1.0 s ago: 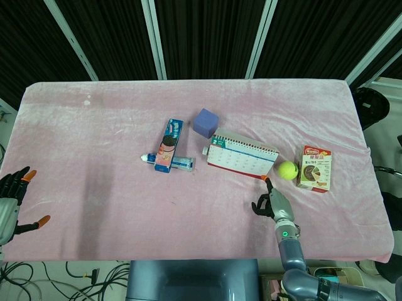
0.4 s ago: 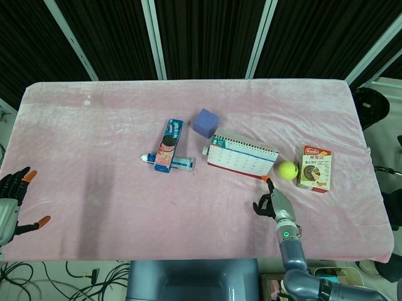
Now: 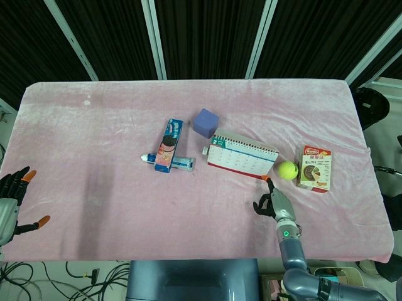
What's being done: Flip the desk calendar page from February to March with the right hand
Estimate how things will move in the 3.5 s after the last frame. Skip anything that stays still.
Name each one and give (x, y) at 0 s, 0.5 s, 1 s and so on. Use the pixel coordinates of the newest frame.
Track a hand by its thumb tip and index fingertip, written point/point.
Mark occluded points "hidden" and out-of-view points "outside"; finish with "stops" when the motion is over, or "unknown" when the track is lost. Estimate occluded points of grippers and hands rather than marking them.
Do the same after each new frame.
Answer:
spiral-bound desk calendar: (242, 154) (242, 154) (239, 156) (239, 157) (242, 153) (246, 140) (245, 141) (243, 150)
right robot hand: (254, 203)/(263, 177) (255, 201)/(262, 177) (246, 196)/(252, 175) (243, 198)/(249, 174) (243, 195)/(245, 168) (251, 171)/(257, 131) (264, 167)/(269, 123) (272, 169)/(276, 126)

